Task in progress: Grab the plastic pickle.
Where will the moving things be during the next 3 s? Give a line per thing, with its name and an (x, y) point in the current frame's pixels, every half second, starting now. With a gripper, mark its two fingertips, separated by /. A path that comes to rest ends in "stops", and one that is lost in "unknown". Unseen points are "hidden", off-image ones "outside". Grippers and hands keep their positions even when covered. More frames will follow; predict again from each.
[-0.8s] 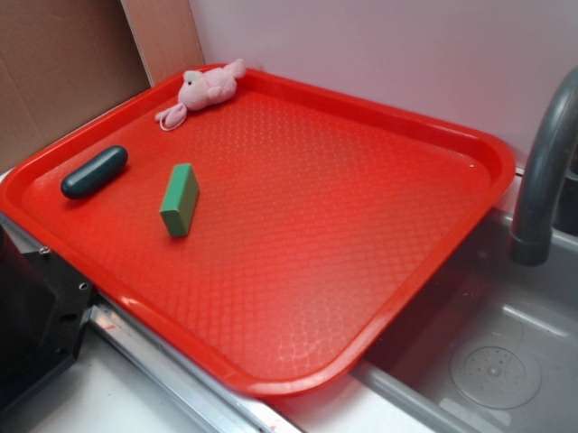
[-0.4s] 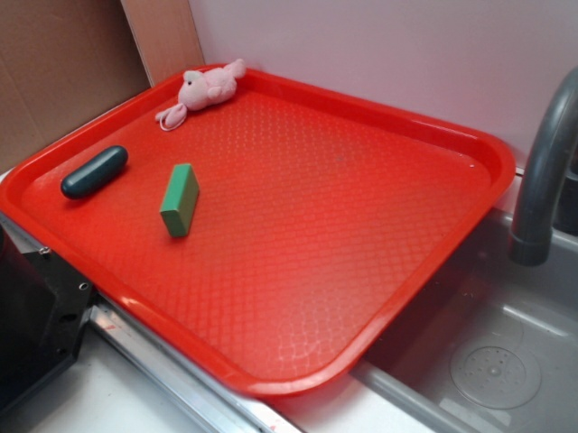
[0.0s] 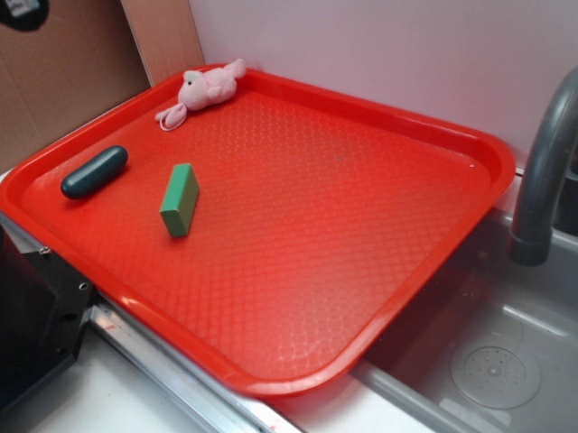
robot's right gripper: outside/(36, 12) (14, 43)/(62, 62) (51, 105)/(100, 123) (68, 151)/(117, 169) (91, 167)/(135, 184) (102, 169)/(132, 180) (117, 136)/(147, 148)

